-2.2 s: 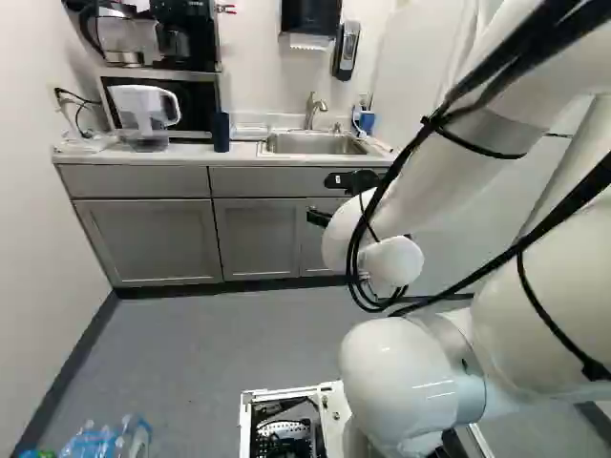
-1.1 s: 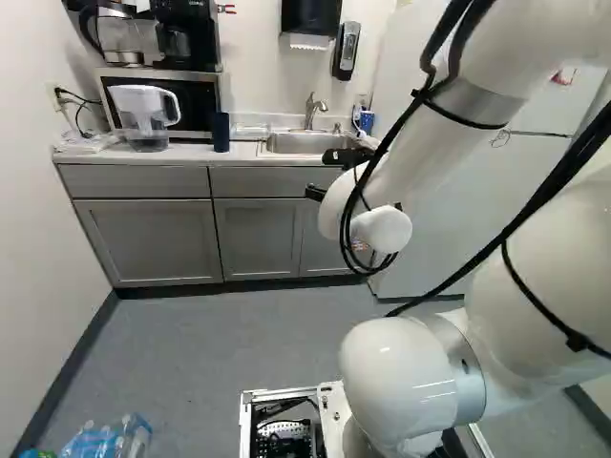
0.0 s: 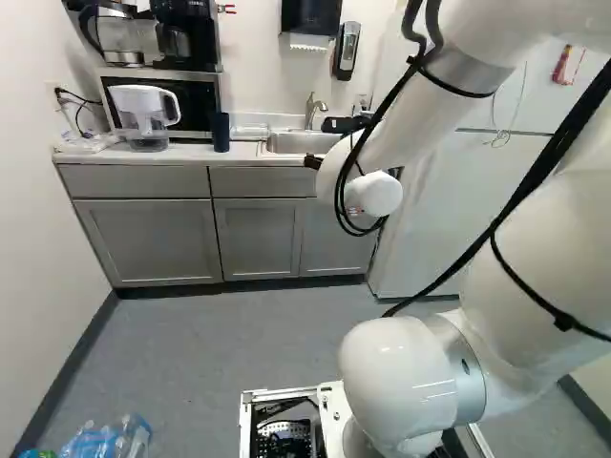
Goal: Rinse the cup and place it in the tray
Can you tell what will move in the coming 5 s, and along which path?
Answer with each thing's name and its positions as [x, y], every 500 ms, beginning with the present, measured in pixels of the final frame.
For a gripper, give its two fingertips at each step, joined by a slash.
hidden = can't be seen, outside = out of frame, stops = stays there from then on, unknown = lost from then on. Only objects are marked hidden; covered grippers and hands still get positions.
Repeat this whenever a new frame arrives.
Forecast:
black two-finger gripper: [308, 157]/[358, 159] [308, 150]/[358, 152] [308, 144]/[357, 146] [308, 138]/[357, 140] [308, 133]/[357, 135] [308, 127]/[357, 129] [308, 118]/[357, 121] [309, 108]/[357, 111] [309, 99]/[358, 102] [310, 93]/[359, 95] [310, 93]/[359, 95]

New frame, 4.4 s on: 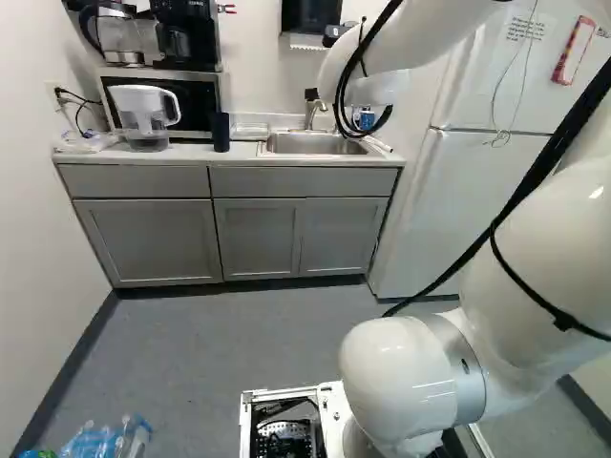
metal faucet handle: [310, 100] [310, 100] [310, 100] [310, 100] [308, 100] [308, 101] [321, 102] [336, 103] [351, 104] [363, 106] [365, 106]

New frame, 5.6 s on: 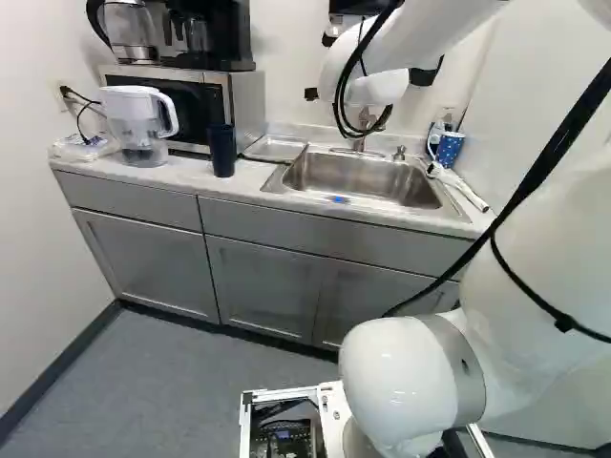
black two-finger gripper: [310, 93]/[359, 95] [310, 93]/[359, 95] [310, 93]/[359, 95] [311, 94]/[359, 97] [313, 97]/[360, 100] [315, 100]/[361, 103] [320, 101]/[364, 104] [325, 101]/[366, 104] stops

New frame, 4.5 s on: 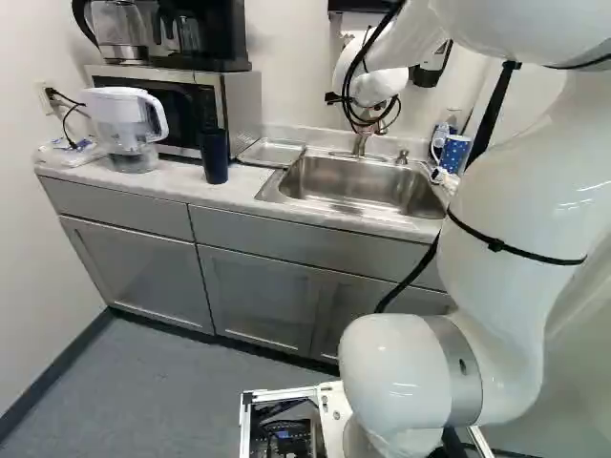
black two-finger gripper: [329, 101]/[368, 104] [329, 102]/[368, 105] [329, 102]/[366, 104] [328, 97]/[365, 101] [328, 91]/[364, 95] [327, 89]/[363, 94] [322, 89]/[360, 94] [316, 95]/[355, 100] [310, 104]/[351, 110] [310, 119]/[352, 125] [312, 136]/[355, 142]

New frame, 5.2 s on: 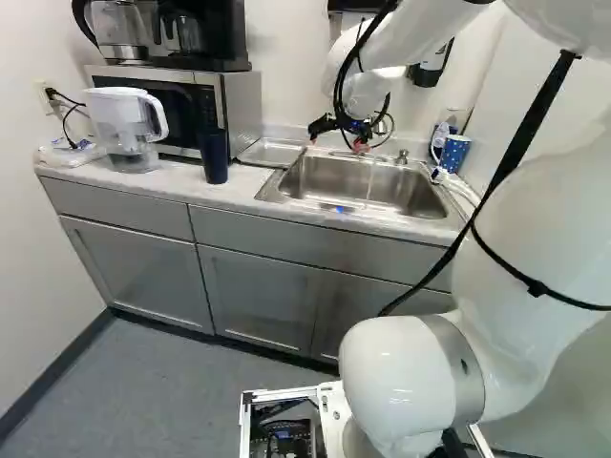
black two-finger gripper: [313, 142]/[356, 148] [320, 154]/[363, 158] [330, 155]/[374, 160] [341, 157]/[385, 162] [349, 158]/[394, 163] [350, 158]/[395, 164] [342, 158]/[387, 164] [334, 158]/[379, 163] [321, 159]/[367, 163] [306, 160]/[353, 161] [291, 160]/[338, 160]

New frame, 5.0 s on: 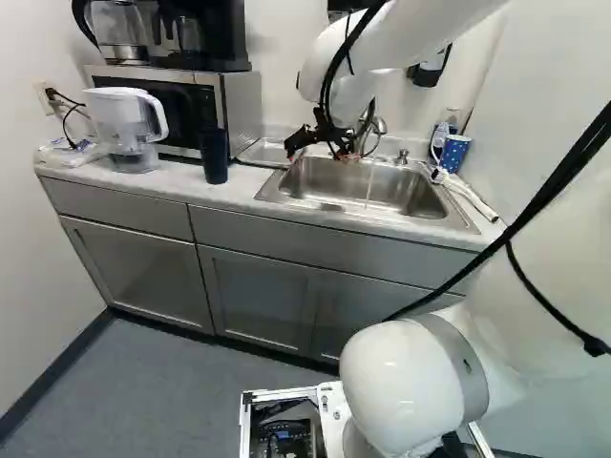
black two-finger gripper: [291, 160]/[338, 160] [274, 162]/[321, 160] [257, 166]/[304, 161] [239, 168]/[288, 162] [227, 168]/[275, 160] [215, 167]/[263, 159] [205, 167]/[252, 157] [202, 166]/[247, 157] [199, 165]/[243, 157] [196, 162]/[240, 156] [195, 158]/[238, 153]

